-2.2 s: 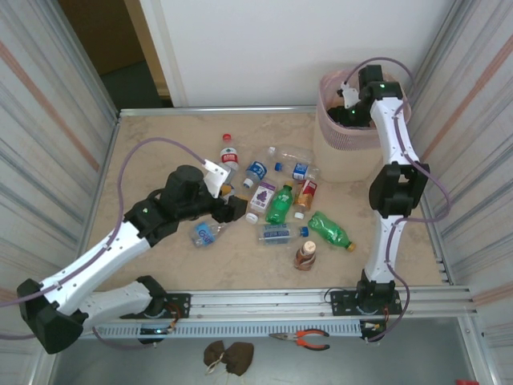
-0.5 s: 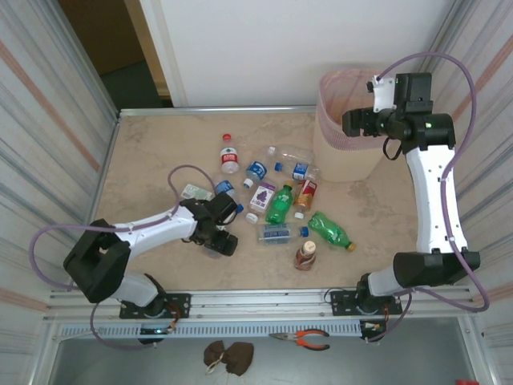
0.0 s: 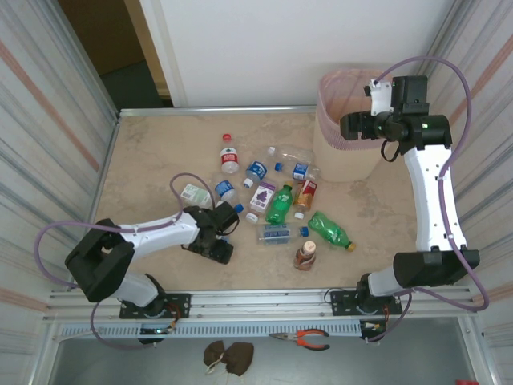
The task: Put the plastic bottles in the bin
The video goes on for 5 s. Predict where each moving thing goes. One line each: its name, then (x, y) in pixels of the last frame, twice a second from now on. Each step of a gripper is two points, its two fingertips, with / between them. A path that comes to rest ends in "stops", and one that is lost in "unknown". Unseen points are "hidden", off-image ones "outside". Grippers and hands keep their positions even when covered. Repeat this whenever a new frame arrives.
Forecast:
clear water bottle with blue label: (213, 240) (213, 240) (224, 220) (255, 192) (273, 184) (278, 188) (281, 190) (293, 171) (331, 124) (362, 103) (365, 112)
robot's left gripper: (203, 250)/(223, 258) (205, 249)/(222, 256) (213, 236)/(229, 242) (252, 207)/(263, 218) (280, 196)/(281, 214) (286, 203)/(284, 221) (287, 202)/(285, 221) (279, 191)/(280, 219) (264, 190)/(271, 217) (262, 189)/(270, 215) (259, 189)/(268, 213)
robot's right gripper: (345, 124)/(373, 120) (345, 124)/(373, 120) (330, 129)/(357, 121) (304, 137)/(321, 122) (292, 160)/(295, 134) (289, 163)/(288, 144) (288, 160)/(287, 149) (292, 152)/(292, 142) (354, 79)/(360, 76) (375, 68)/(384, 68) (357, 109)/(365, 108)

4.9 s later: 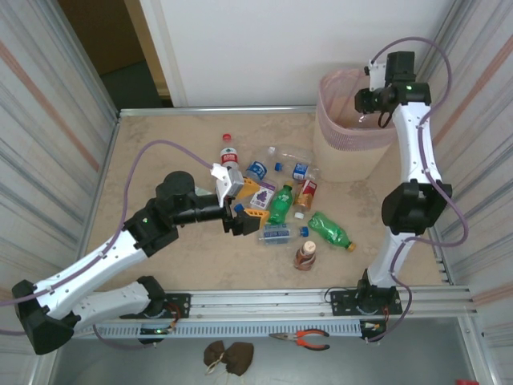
clear water bottle with blue label: (365, 112) hidden (358, 131) (357, 132) (357, 132) hidden hidden hidden hidden hidden hidden
clear square bottle with white cap: (199, 197) (199, 197) (199, 197) (199, 197) (199, 197) (199, 197) (200, 198) (200, 198) (199, 191) (197, 182) (202, 164)
robot's left gripper: (260, 189)/(269, 214) (255, 188)/(266, 211) (244, 183)/(259, 201) (226, 184)/(243, 189) (190, 194)/(209, 183) (182, 204)/(200, 185) (186, 206)/(200, 186) (185, 199)/(196, 181) (186, 198)/(194, 182) (177, 191)/(187, 175) (186, 154)/(196, 145)
robot's right gripper: (360, 102)/(368, 101) (350, 125)/(358, 124) (343, 129)/(361, 127) (348, 105)/(371, 101) (350, 103)/(375, 98) (352, 112)/(378, 107) (351, 114)/(377, 109) (351, 117)/(378, 112) (349, 117)/(376, 111) (341, 119)/(367, 112) (309, 129)/(329, 118)

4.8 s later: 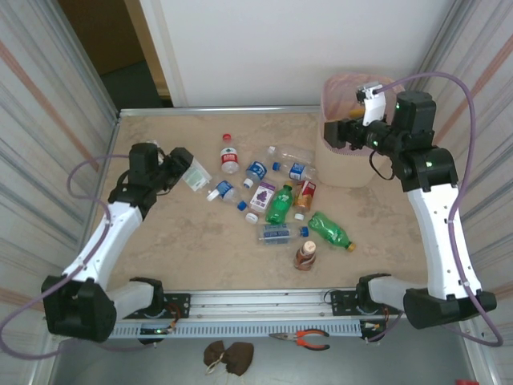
clear square bottle with white cap: (196, 176) (223, 160) (256, 159) (263, 159) (273, 155) (286, 145) (316, 137) (351, 129) (379, 122) hidden hidden
robot's left gripper: (179, 169)/(190, 156) (200, 130)/(208, 131) (257, 139)/(255, 162) (268, 144)/(264, 171) (268, 142)/(265, 169) (255, 134)/(259, 166) (240, 134)/(251, 160) (238, 137)/(249, 161) (240, 141)/(250, 164) stops
robot's right gripper: (324, 123)/(347, 114) (287, 146)/(300, 129) (268, 170)/(272, 141) (267, 184)/(267, 149) (266, 176)/(267, 150) (275, 161)/(280, 138) (341, 90)/(358, 81) (380, 77)/(399, 80) (368, 111)/(386, 113) (362, 128)/(380, 130) (357, 128)/(380, 130)

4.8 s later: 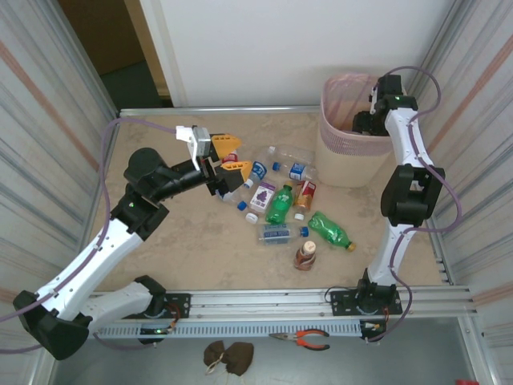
brown coffee bottle: (305, 256) (305, 256) (305, 256) (305, 256) (305, 256) (305, 256) (305, 256) (305, 256) (306, 247) (309, 212) (333, 160)
robot's left gripper: (240, 142)/(251, 163) (239, 141)/(250, 161) (239, 142)/(250, 161) (242, 142)/(254, 158) (244, 142)/(255, 157) (241, 141)/(253, 155) (238, 141)/(249, 153) (233, 143)/(245, 155) stops
robot's right gripper: (359, 128)/(380, 131) (361, 122)/(384, 124) (362, 113)/(388, 115) (326, 154)/(349, 143) (305, 214)/(320, 194) (305, 253)/(314, 230) (303, 252)/(310, 234) (303, 250)/(308, 237) (304, 248)/(307, 240) (311, 209)/(316, 203) (340, 130)/(346, 130)

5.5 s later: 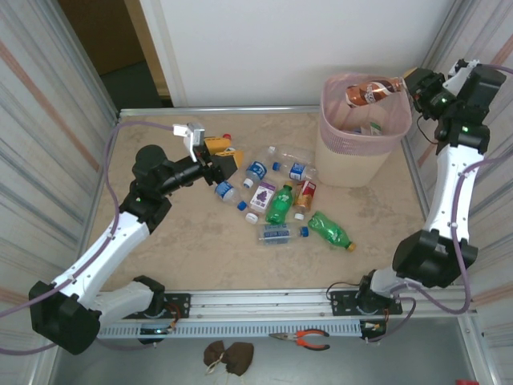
brown coffee bottle: (374, 91) (363, 97) (350, 107) (351, 118) stops
robot's left gripper: (230, 142)/(242, 153) (232, 142)/(243, 152) (231, 142)/(242, 151) (230, 142)/(242, 151) (226, 147)/(239, 152) (206, 169)/(224, 163) (205, 181)/(222, 169) (207, 189)/(223, 175) (209, 194)/(223, 181) (211, 192)/(223, 181) (205, 181)/(218, 170)
robot's right gripper: (407, 74)/(409, 81) (385, 75)/(389, 82) (368, 91)/(372, 97) (367, 91)/(377, 103) (375, 85)/(388, 97) (382, 87)/(398, 99) (384, 96)/(401, 108) (387, 97)/(405, 109) (387, 99)/(405, 111) (388, 100)/(407, 112) (374, 104)/(394, 113)

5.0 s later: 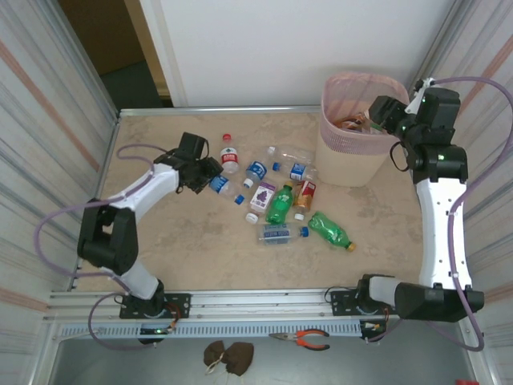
Pepsi bottle with blue cap: (223, 187) (234, 176) (245, 165) (251, 161) (254, 161) (257, 161) (281, 143) (304, 124) (318, 113) hidden hidden
robot's left gripper: (206, 183)/(218, 172) (212, 156)/(225, 151) (235, 137)/(242, 144) (250, 135)/(254, 151) (253, 137)/(258, 153) (253, 136)/(258, 152) (253, 134)/(258, 152) (246, 128)/(255, 151) (243, 129)/(253, 153) (241, 130)/(252, 153) (240, 135)/(251, 156)
robot's right gripper: (377, 103)/(397, 113) (317, 118)/(336, 114) (270, 157)/(283, 139) (253, 168)/(267, 146) (249, 171)/(259, 154) (250, 169)/(257, 155) (251, 167)/(257, 157) (267, 147)/(275, 140) (350, 89)/(359, 92) (376, 85)/(387, 92) (356, 117)/(368, 120)

